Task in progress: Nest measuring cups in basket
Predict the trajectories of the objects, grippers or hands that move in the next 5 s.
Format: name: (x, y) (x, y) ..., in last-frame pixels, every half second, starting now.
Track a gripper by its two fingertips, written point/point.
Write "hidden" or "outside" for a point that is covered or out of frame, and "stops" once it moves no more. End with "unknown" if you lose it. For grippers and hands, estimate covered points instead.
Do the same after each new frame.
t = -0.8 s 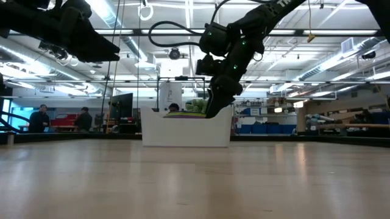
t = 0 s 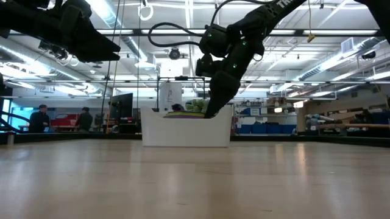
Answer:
robot's left gripper: (120, 58)/(121, 50) (120, 58)/(121, 50) (120, 58)/(121, 50) (120, 58)/(121, 50) (119, 54)/(120, 45) (119, 59)/(121, 49) (117, 67)/(119, 56) stops
robot's right gripper: (206, 116)/(206, 117) (208, 120)/(207, 120) (208, 120)/(207, 120) (208, 120)/(207, 120) (211, 105)/(209, 107) (226, 86)/(224, 90) (241, 69)/(240, 74) (265, 56)/(261, 65) (281, 56)/(274, 67) (297, 48)/(283, 62) (297, 43)/(284, 58)

